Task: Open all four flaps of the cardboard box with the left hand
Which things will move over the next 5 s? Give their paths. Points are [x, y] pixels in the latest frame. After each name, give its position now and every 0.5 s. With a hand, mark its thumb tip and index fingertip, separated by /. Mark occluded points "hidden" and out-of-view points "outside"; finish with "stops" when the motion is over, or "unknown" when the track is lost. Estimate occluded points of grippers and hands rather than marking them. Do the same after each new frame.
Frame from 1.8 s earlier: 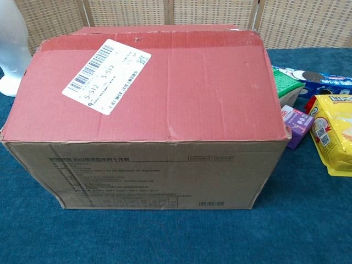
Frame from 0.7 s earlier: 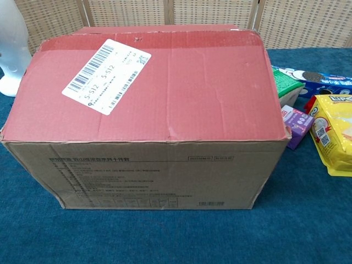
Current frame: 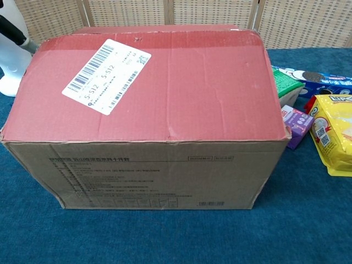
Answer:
five-fingered robot hand: [51, 56]/[70, 33] [58, 36]/[74, 0] outside outside [33, 3]/[61, 0] [56, 14]/[77, 0] [63, 35]/[79, 17] [68, 39]/[84, 33] [81, 36]/[102, 37] [73, 23]/[105, 28] outside

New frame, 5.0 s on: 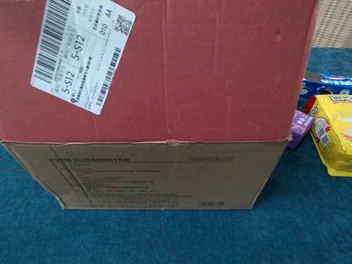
red and brown cardboard box: [150, 118] [150, 118] [150, 125] [150, 132] stops
five-fingered robot hand: outside outside outside [18, 101]/[91, 76] [61, 98]/[103, 40] [135, 61]/[162, 0] [145, 75]/[184, 0] [158, 59]/[193, 0] [168, 45]/[201, 0] outside [281, 2]/[308, 0]

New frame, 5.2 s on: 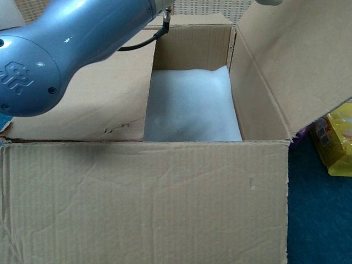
red and brown cardboard box: [150, 132] [150, 132] [150, 132] [150, 132] [150, 132] [147, 132] [141, 132] [133, 132] [129, 132] stops
five-fingered robot hand: [281, 2]/[308, 0] [228, 35]/[259, 0] [186, 75]/[220, 21] [172, 91]/[194, 60] [171, 95]/[184, 73] [168, 99]/[177, 78] [158, 90]/[162, 71] [138, 57]/[144, 35] [84, 13]/[88, 0] outside outside

